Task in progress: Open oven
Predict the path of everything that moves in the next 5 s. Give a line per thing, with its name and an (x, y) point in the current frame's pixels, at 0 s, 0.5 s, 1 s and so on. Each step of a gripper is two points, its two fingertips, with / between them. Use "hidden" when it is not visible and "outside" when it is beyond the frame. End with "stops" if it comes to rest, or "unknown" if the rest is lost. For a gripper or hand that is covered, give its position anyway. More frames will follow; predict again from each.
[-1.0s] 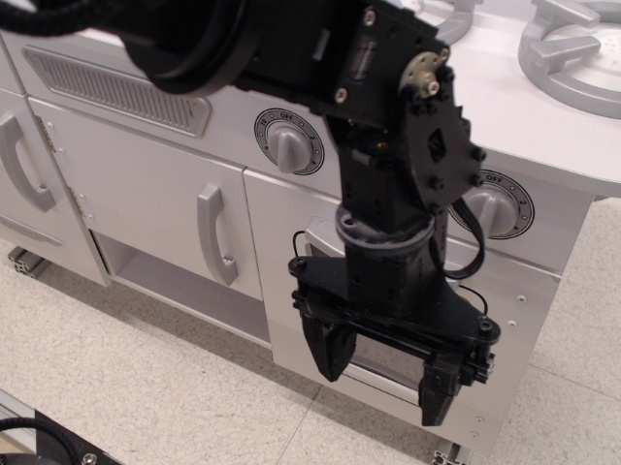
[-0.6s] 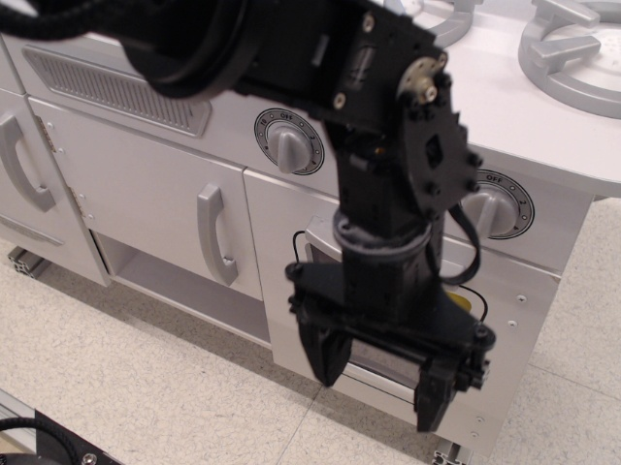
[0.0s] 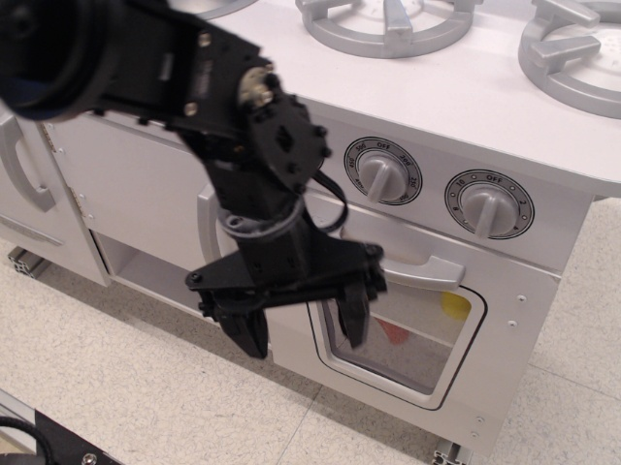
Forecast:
white oven door with window: (390, 316) (390, 316) (390, 316) (390, 316) (390, 316) (388, 321) (379, 348) (377, 374) stops
black robot gripper: (259, 357)/(356, 345) (254, 328)/(333, 298) (279, 301)/(346, 263) (296, 295)/(357, 253) (309, 293)/(365, 247) (304, 304)/(363, 257) (288, 347)/(356, 304) (256, 361)/(340, 328) (245, 289)/(341, 270) (250, 264)/(336, 252) (251, 298)/(330, 288)

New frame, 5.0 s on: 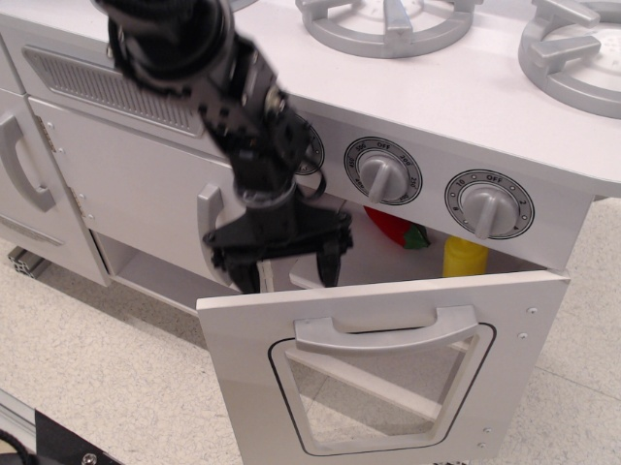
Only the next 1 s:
white oven door with window: (377, 374) (395, 392) (475, 442)
black robot gripper: (251, 298)/(330, 288) (252, 370)/(332, 357) (297, 459)/(388, 459)

